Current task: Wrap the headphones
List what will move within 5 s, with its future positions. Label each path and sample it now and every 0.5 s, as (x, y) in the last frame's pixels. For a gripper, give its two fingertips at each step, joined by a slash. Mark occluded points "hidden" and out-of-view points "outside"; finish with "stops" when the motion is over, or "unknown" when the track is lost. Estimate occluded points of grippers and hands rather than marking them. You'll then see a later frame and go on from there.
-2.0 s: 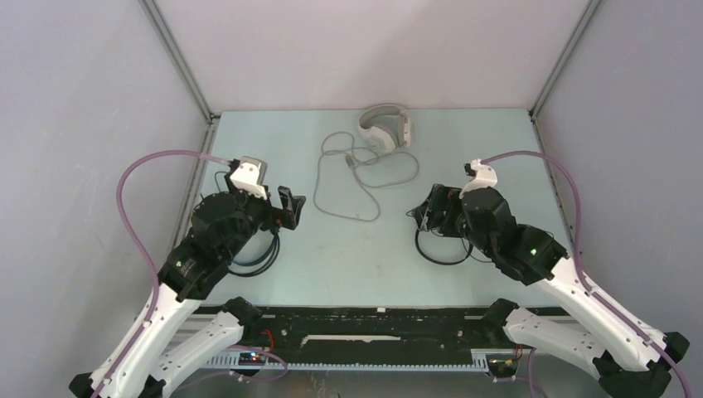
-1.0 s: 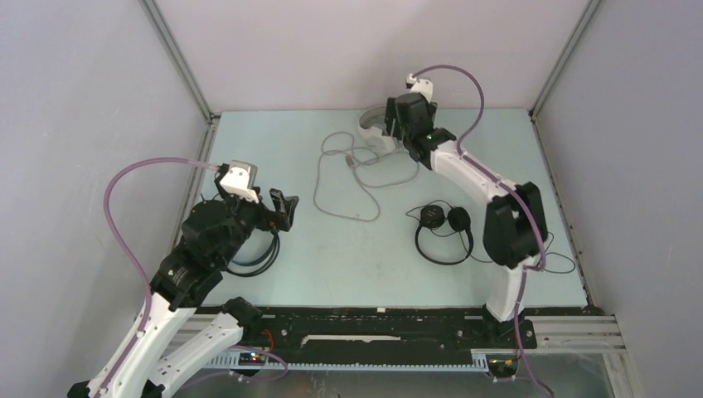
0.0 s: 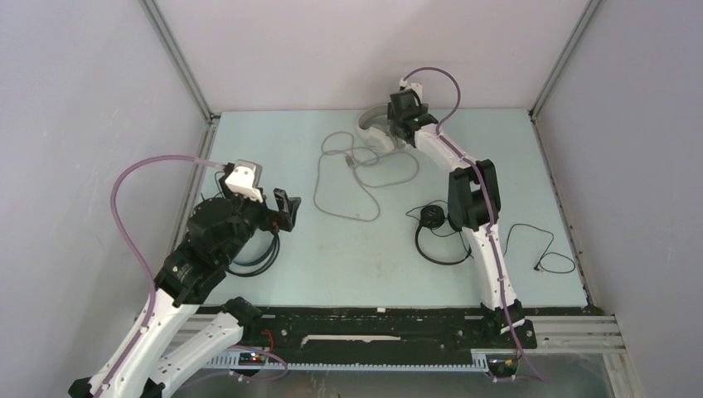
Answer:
white wired headphones: (384, 129) (383, 129) (376, 134) (360, 162) (360, 198) (359, 214) (360, 217) (356, 218) (350, 214) (337, 199) (338, 202)
robot's left gripper: (266, 189)/(300, 198) (266, 189)/(300, 197) (264, 189)/(298, 196) (280, 193)/(310, 199) (308, 190)/(336, 198) (321, 192)/(343, 201) (318, 200)/(334, 207) (321, 198)/(321, 198) (316, 193)/(316, 193) (294, 181)/(294, 181) (300, 182)/(300, 182)
robot's right gripper: (397, 130)/(417, 131) (405, 130)/(414, 130) (406, 127)/(415, 124) (385, 148)/(395, 142) (392, 191)/(402, 185) (396, 208)/(406, 203) (396, 212)/(406, 207) (392, 213)/(402, 208) (379, 217)/(404, 201) (382, 238)/(399, 209) (376, 258)/(386, 224)

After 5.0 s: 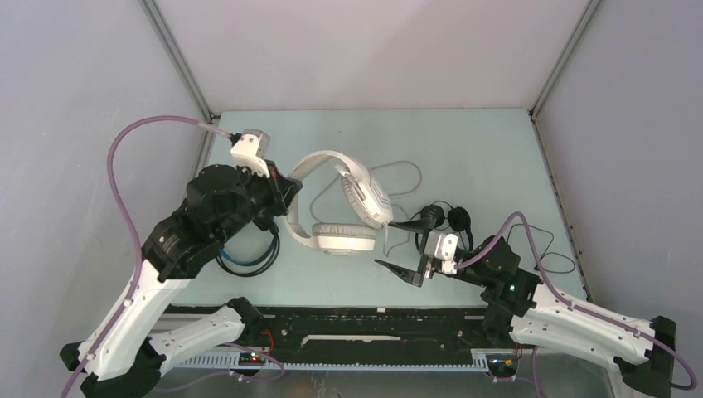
white wired headphones: (338, 202) (341, 200) (334, 224) (349, 263) (350, 276) (346, 267) (340, 243) (334, 228) (332, 211) (334, 195) (337, 192)
robot's left gripper: (300, 183)/(300, 183) (302, 179)/(302, 179) (306, 186)/(306, 186) (341, 227)/(341, 227) (338, 239)/(338, 239) (323, 228)/(323, 228) (310, 209)/(310, 209) (301, 201)/(301, 201) (288, 196)/(288, 196) (293, 190)/(293, 190) (295, 190)/(295, 190)
robot's right gripper: (374, 257)/(384, 224) (366, 252)/(370, 238) (364, 238)/(364, 238) (365, 210)/(365, 210) (385, 197)/(385, 197) (382, 213)/(382, 213) (374, 230)/(374, 230) (355, 230)/(356, 229) (341, 233)/(342, 231) (336, 234)/(338, 231) (342, 240)/(344, 235)

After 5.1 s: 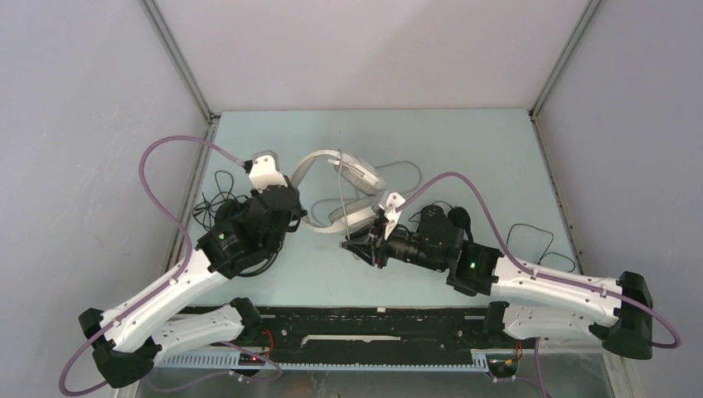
white wired headphones: (337, 192) (345, 185) (348, 180) (348, 180) (349, 191) (349, 201) (347, 219) (339, 252) (335, 249) (334, 241) (334, 239)
robot's left gripper: (295, 190)/(295, 190) (297, 186)/(297, 186) (304, 180)/(304, 180) (302, 176)/(302, 176) (303, 178)/(303, 178) (301, 181)/(301, 181) (314, 198)/(314, 198) (316, 211)/(316, 211) (321, 203)/(321, 203) (318, 196)/(318, 196) (321, 191)/(321, 191)
robot's right gripper: (342, 243)/(345, 238) (344, 254)/(348, 241) (338, 247)/(346, 225) (331, 242)/(338, 222) (331, 240)/(333, 232) (336, 229)/(336, 229) (353, 215)/(353, 215) (365, 226)/(365, 226) (375, 238)/(375, 238) (377, 237)/(377, 237) (375, 242)/(375, 242)

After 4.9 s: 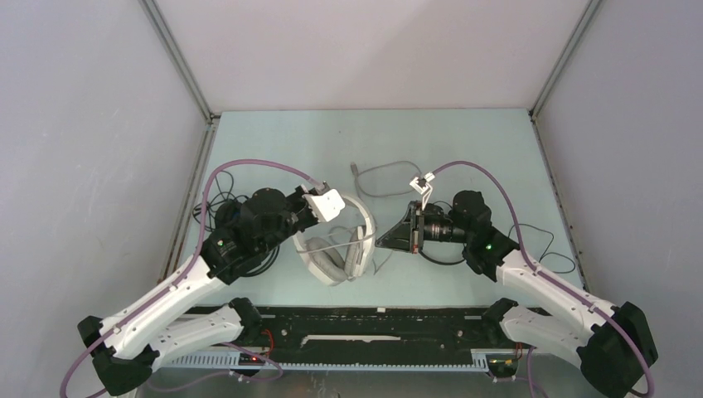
white wired headphones: (334, 240) (334, 235) (327, 223) (328, 204) (328, 192) (328, 182) (329, 172) (331, 169) stops
robot's left gripper: (321, 192)/(321, 192) (317, 188)/(317, 188) (301, 183)/(301, 183) (287, 178)/(287, 178) (284, 177)/(284, 177) (284, 175)/(284, 175) (282, 174)/(282, 174) (286, 172)/(286, 172) stops
robot's right gripper: (376, 242)/(376, 242) (370, 244)/(370, 243) (367, 239)/(367, 238) (349, 224)/(349, 223) (338, 219)/(339, 218) (332, 226)/(334, 223) (327, 232)/(330, 226) (331, 239)/(335, 229) (325, 236)/(329, 226) (322, 238)/(326, 228) (320, 247)/(323, 238)

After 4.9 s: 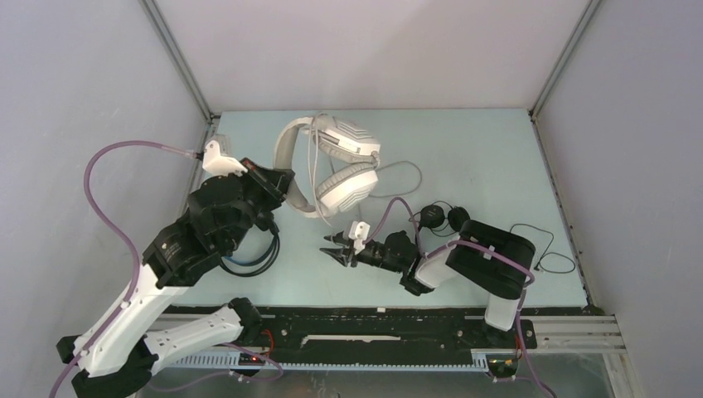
white wired headphones: (330, 165) (327, 165) (332, 173) (338, 198) (337, 242) (328, 246) (323, 241) (324, 229) (327, 213) (329, 196) (325, 187)
robot's left gripper: (291, 171)/(291, 171) (287, 169)/(287, 169) (295, 174)/(295, 174) (300, 178)/(300, 178) (313, 202)/(313, 202) (308, 207)/(308, 207) (300, 197)/(300, 197) (297, 192)/(297, 192) (295, 185)/(295, 185) (283, 182)/(283, 182) (280, 185)/(280, 185)
robot's right gripper: (320, 246)/(323, 237) (328, 233)/(328, 233) (338, 222)/(338, 222) (352, 211)/(352, 211) (368, 210)/(368, 210) (375, 224)/(375, 224) (386, 223)/(386, 223) (371, 224)/(371, 224) (347, 221)/(347, 220) (333, 215)/(334, 214) (326, 218)/(327, 217)

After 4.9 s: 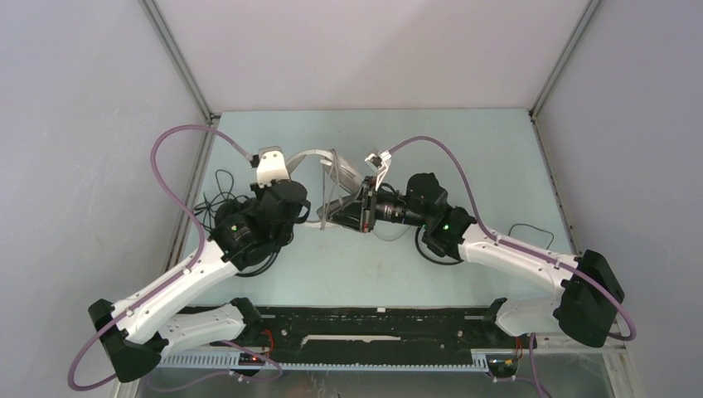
white wired headphones: (325, 188) (322, 175) (322, 171) (322, 168) (321, 168) (320, 167) (326, 172) (333, 179) (348, 194) (346, 222) (341, 251)
robot's left gripper: (280, 185)/(280, 185) (276, 181)/(276, 181) (277, 180)/(277, 180) (276, 178)/(276, 178) (276, 176)/(276, 176) (275, 177)/(275, 177) (293, 180)/(293, 180) (297, 180)/(297, 180) (307, 183)/(307, 183) (310, 199)/(310, 199) (322, 217)/(322, 217)
robot's right gripper: (326, 217)/(327, 216) (324, 226)/(326, 224) (324, 229)/(326, 225) (322, 236)/(324, 230) (316, 241)/(318, 235) (321, 240)/(321, 240) (333, 228)/(333, 228) (332, 243)/(334, 239) (338, 237)/(338, 237) (368, 209)/(368, 209) (371, 218)/(371, 218)

